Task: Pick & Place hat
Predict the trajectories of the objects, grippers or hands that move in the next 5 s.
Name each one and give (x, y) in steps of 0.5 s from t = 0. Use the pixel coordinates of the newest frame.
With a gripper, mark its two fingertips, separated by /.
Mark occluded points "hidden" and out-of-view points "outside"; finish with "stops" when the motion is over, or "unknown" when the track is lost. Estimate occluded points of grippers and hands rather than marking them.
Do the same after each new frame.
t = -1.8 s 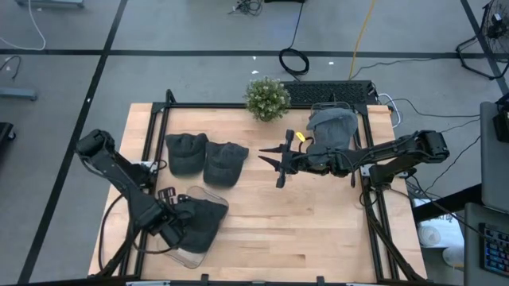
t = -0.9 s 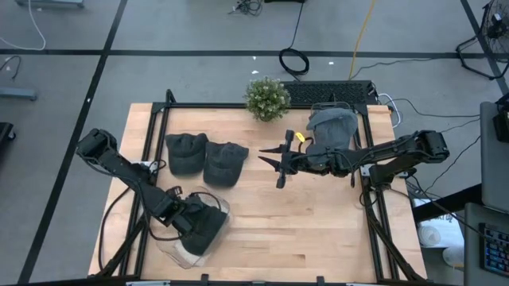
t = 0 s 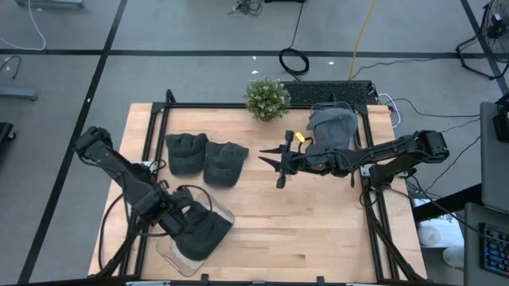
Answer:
black baseball cap: (203, 234) (203, 234) (203, 234) (199, 228) (190, 227) stops
clear plastic tray: (195, 237) (195, 237) (195, 237) (192, 232) (184, 228) stops
robot's left gripper: (178, 209)/(178, 209) (206, 197)/(207, 197) (212, 198)/(212, 198) (197, 196)/(197, 196) (180, 198)/(180, 198) (172, 202)/(172, 202) (179, 185)/(180, 185) (173, 138)/(184, 142) (179, 138)/(191, 141) (178, 144)/(190, 146) (182, 141)/(192, 142)
robot's right gripper: (259, 156)/(260, 151) (259, 156)/(260, 151) (259, 156)/(260, 152) (259, 156)/(260, 152) (259, 156)/(260, 152) (259, 157)/(260, 152) (261, 159)/(261, 155) (267, 164)/(267, 160) stops

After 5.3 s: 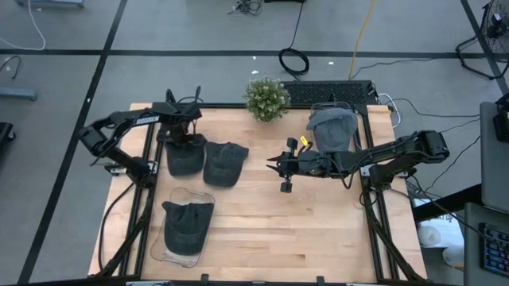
black baseball cap: (185, 154) (185, 154) (182, 158) (179, 163) (185, 207) (183, 231) (185, 228) (185, 228) (182, 230) stops
robot's left gripper: (179, 148)/(188, 149) (183, 147)/(184, 147) (178, 132)/(178, 133) (173, 154)/(174, 154) (181, 199)/(182, 199) (180, 224)/(181, 224) (182, 226)/(183, 226) (180, 217)/(188, 221) (186, 241)/(194, 251) (187, 238)/(188, 238) (184, 236)/(185, 237)

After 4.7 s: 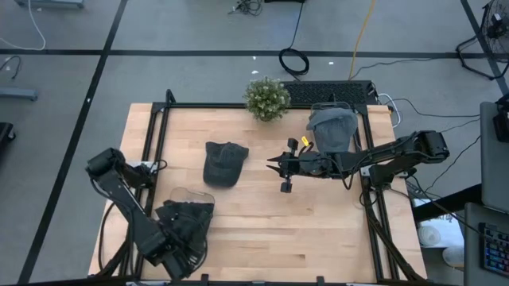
black baseball cap: (181, 231) (178, 226) (178, 226) (177, 226) (182, 225) (189, 223) (194, 221) stops
robot's left gripper: (187, 240)/(187, 241) (184, 234)/(185, 235) (194, 235)/(194, 235) (172, 234)/(172, 234) (180, 227)/(180, 227) (182, 222)/(182, 222) (190, 215)/(191, 215) (197, 213)/(197, 213) (197, 215)/(197, 215) (203, 181)/(203, 181) (209, 142)/(219, 147)

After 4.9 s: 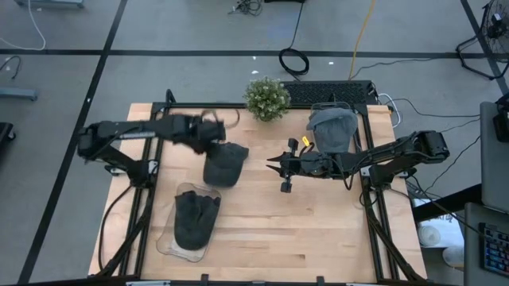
black baseball cap: (224, 164) (224, 164) (224, 164) (224, 165) (224, 167) (226, 150) (202, 165) (197, 208) (192, 224) stops
robot's left gripper: (208, 148)/(216, 152) (224, 150)/(234, 155) (217, 150)/(228, 154) (217, 156)/(228, 160) (223, 159)/(225, 159) (223, 144)/(223, 144) (195, 152)/(196, 152) (198, 199)/(198, 199) (188, 220)/(188, 220) (181, 214)/(181, 214) (189, 221)/(189, 221)

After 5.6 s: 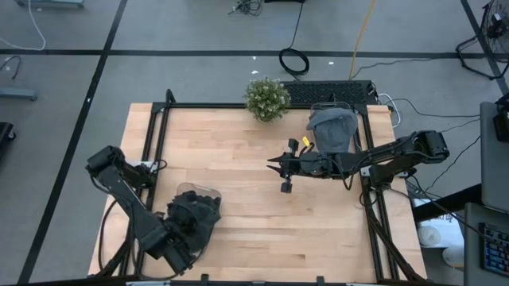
robot's left gripper: (189, 219)/(194, 221) (196, 229)/(203, 239) (191, 243)/(191, 243) (183, 235)/(183, 235) (189, 234)/(189, 235) (190, 213)/(192, 215) (184, 154)/(186, 158) (184, 157)/(185, 160) (185, 165)/(185, 168) stops
robot's right gripper: (267, 165)/(268, 161) (267, 165)/(267, 161) (266, 165)/(267, 161) (267, 165)/(267, 161) (266, 165)/(267, 161) (267, 165)/(267, 161) (273, 158)/(274, 154) (288, 162)/(289, 158) (303, 161)/(303, 157) (322, 160)/(322, 156) (320, 166)/(320, 162)

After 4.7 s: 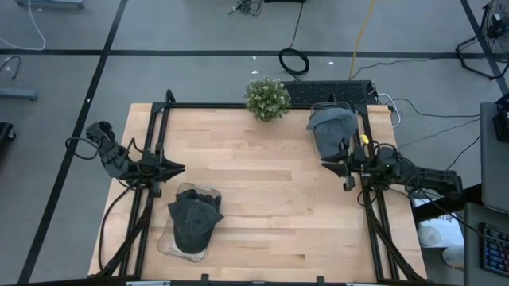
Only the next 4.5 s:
robot's left gripper: (186, 167)/(186, 170) (186, 167)/(186, 170) (186, 167)/(186, 170) (186, 167)/(186, 170) (185, 159)/(185, 162) (192, 183)/(191, 186) (202, 171)/(202, 174) (202, 168)/(202, 171) stops
robot's right gripper: (323, 163)/(323, 159) (320, 166)/(320, 163) (317, 169)/(317, 165) (318, 168)/(317, 165) (318, 168)/(317, 165) (318, 168)/(317, 165) (318, 168)/(318, 165) (318, 172)/(318, 168) stops

